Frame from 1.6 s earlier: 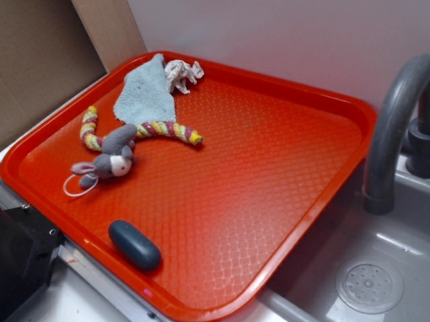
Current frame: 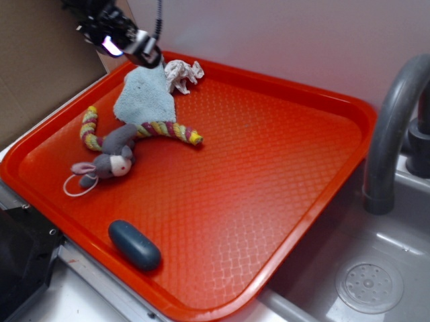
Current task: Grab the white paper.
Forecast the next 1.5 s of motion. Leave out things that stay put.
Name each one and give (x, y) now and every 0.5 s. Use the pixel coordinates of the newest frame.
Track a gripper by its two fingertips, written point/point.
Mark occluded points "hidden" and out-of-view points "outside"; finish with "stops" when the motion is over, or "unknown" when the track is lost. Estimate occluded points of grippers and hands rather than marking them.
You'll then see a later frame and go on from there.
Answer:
crumpled white paper: (182, 75) (182, 75) (176, 78) (161, 63)
robot's right gripper: (119, 51)/(148, 58) (160, 61)/(188, 67) (171, 73)/(191, 80) (154, 58)/(168, 64)

